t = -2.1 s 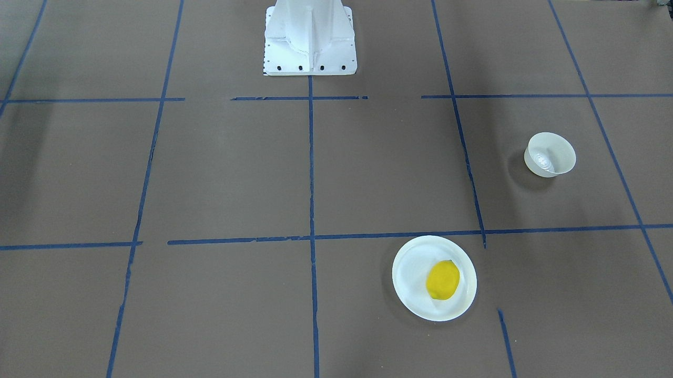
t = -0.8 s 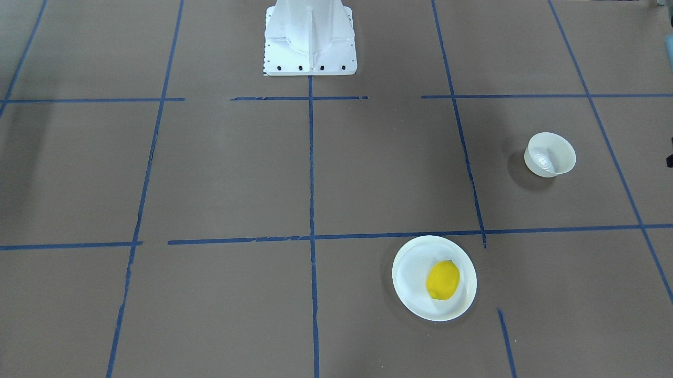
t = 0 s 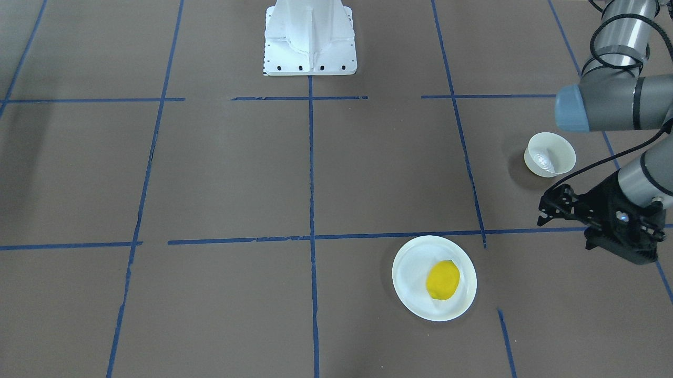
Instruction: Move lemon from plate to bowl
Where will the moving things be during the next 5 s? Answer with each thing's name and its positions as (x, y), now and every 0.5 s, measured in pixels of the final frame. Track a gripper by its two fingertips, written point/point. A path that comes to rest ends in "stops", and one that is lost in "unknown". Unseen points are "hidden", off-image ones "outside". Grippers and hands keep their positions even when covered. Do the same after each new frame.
yellow lemon: (443, 279) (443, 279) (443, 279) (443, 279) (443, 279) (447, 282) (455, 287) (481, 263) (519, 221) (557, 179) (574, 159)
robot's left gripper: (593, 242)/(548, 220) (528, 275)/(485, 255) (489, 286)/(448, 267) (472, 290)/(434, 272) (463, 293)/(425, 276) (459, 293)/(423, 277) (458, 294)/(432, 283) (485, 283)/(456, 272) (535, 228)/(505, 221) (573, 177)/(546, 176) (584, 157)/(559, 157)

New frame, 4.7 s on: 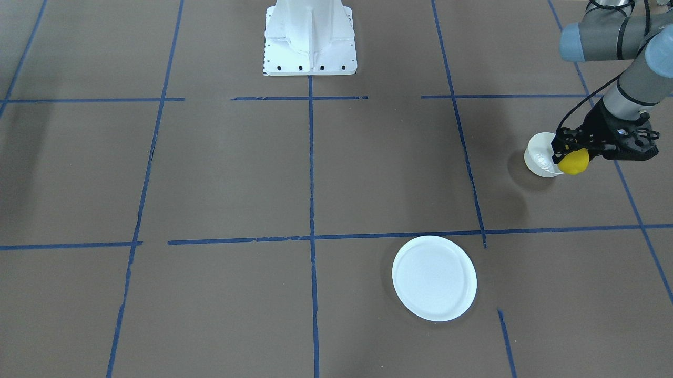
yellow lemon: (573, 161) (575, 158) (576, 155) (570, 154) (563, 154) (557, 156) stops
robot's left gripper: (581, 164)/(555, 163) (584, 156)/(559, 157) (583, 156)/(559, 157) (576, 155)/(552, 156) (573, 154)/(547, 155) (576, 151)/(541, 151) (599, 150)/(563, 144) outside/(649, 135) outside outside outside

